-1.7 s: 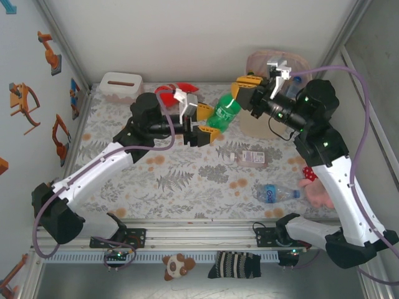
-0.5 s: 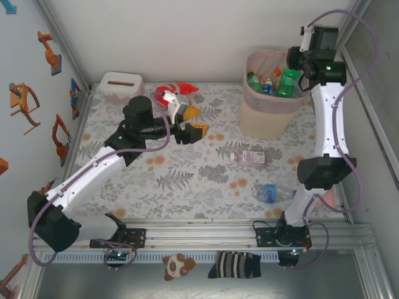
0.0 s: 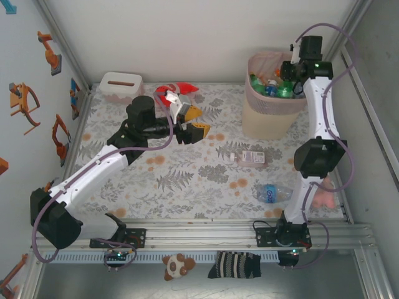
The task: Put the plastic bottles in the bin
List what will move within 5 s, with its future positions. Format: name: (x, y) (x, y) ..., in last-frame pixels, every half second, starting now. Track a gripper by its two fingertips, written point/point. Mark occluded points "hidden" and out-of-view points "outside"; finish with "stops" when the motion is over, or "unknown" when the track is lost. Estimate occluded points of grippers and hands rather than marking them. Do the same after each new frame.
robot's left gripper: (202, 114)/(209, 129) (202, 114)/(208, 129) (203, 114)/(209, 129) (203, 115)/(209, 129) (203, 115)/(209, 129) (201, 114)/(208, 127) (187, 108)/(198, 117) (179, 110)/(190, 117) (177, 111)/(188, 117) stops
robot's right gripper: (285, 72)/(291, 72) (278, 74)/(290, 75) (286, 66)/(296, 67) (281, 81)/(285, 82) (281, 79)/(285, 80) (270, 80)/(276, 80) (231, 130)/(236, 122) (238, 166)/(242, 153) (237, 171)/(241, 151) (243, 170)/(248, 152) (242, 170)/(246, 158)

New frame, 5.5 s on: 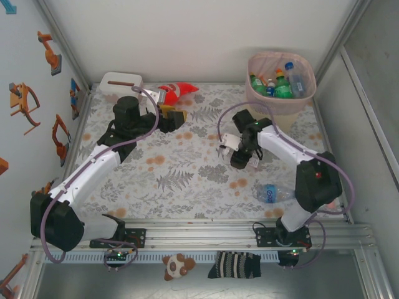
clear bottle with white cap: (243, 158) (239, 122) (256, 75) (262, 78) (269, 82) (267, 82) (268, 82) (270, 83) stops
robot's right gripper: (235, 164)/(240, 152) (227, 125)/(238, 114) (243, 74)/(258, 70) (266, 61)/(280, 65) (259, 79)/(273, 82) (257, 81)/(270, 84) (259, 76)/(275, 80) (263, 73)/(273, 76) (266, 80)/(271, 81) (273, 82)/(280, 84) (277, 106)/(287, 108)

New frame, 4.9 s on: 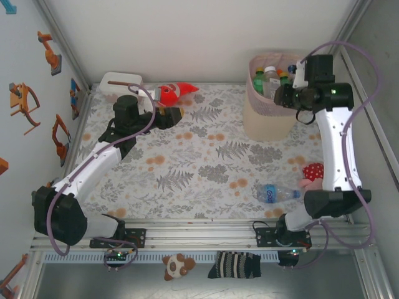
water bottle with blue label: (277, 194) (277, 194) (277, 194) (276, 192) (271, 186) (265, 183) (265, 183) (265, 183) (271, 172) (287, 146) (312, 97)
robot's left gripper: (173, 110)/(183, 112) (172, 119)/(182, 120) (172, 121)/(182, 121) (172, 121)/(182, 120) (173, 120)/(183, 119) (173, 121)/(183, 120) (173, 121)/(183, 119) (173, 120)/(183, 119) (173, 119)/(183, 118) (173, 116)/(183, 115) (173, 116)/(183, 115)
robot's right gripper: (278, 98)/(287, 100) (273, 141)/(287, 149) (273, 168)/(286, 188) (280, 180)/(286, 202) (272, 178)/(278, 193) (271, 167)/(280, 184) (274, 170)/(280, 184) (277, 174)/(280, 183) (280, 169)/(282, 176) (304, 127)/(308, 133) (329, 67)/(336, 72)

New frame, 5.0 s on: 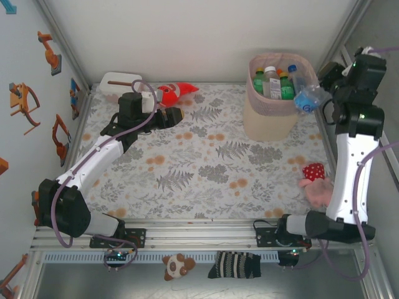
water bottle with blue label: (312, 97) (307, 77) (297, 86) (291, 88) (292, 88) (292, 87) (292, 87) (293, 86) stops
robot's left gripper: (173, 116)/(183, 115) (173, 115)/(183, 115) (172, 115)/(182, 114) (171, 115)/(182, 114) (171, 114)/(181, 114) (170, 114)/(180, 113) (169, 114)/(180, 113) (163, 116)/(174, 115) (138, 120)/(159, 122) (123, 136)/(146, 137) (117, 141)/(139, 142)
robot's right gripper: (329, 68)/(336, 73) (314, 44)/(322, 46) (295, 60)/(303, 61) (281, 66)/(290, 67) (277, 69)/(292, 70) (289, 66)/(301, 67) (285, 74)/(293, 75) (290, 70)/(300, 72) (291, 103)/(308, 106) (271, 142)/(293, 146) (267, 147)/(288, 149)

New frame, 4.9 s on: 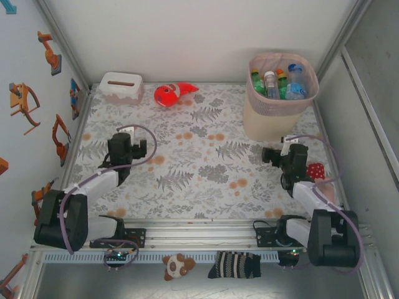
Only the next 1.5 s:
robot's right gripper: (267, 148)/(288, 150) (267, 142)/(288, 144) (268, 139)/(288, 141) (268, 139)/(289, 141)

